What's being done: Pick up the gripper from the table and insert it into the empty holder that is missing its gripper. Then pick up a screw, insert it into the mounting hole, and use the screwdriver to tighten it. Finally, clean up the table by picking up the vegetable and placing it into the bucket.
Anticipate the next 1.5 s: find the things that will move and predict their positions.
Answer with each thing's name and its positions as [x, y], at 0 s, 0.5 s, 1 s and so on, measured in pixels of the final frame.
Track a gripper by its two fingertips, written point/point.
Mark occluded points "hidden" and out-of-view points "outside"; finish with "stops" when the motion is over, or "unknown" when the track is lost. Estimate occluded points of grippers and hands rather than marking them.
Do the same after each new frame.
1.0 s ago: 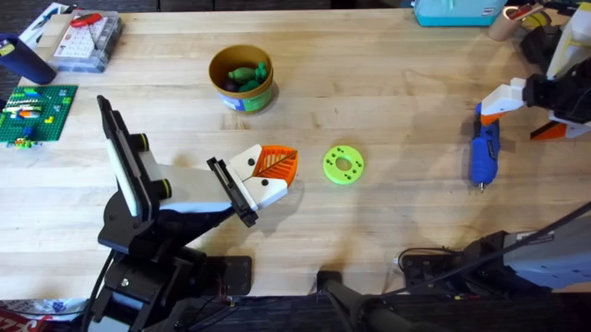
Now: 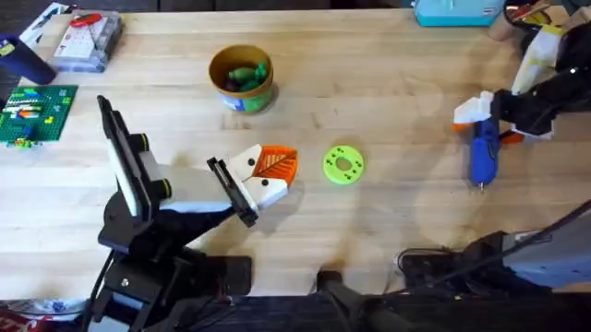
right gripper: [454, 129]/[499, 142] [456, 129]/[498, 142] [464, 130]/[496, 140] [468, 127]/[494, 136]

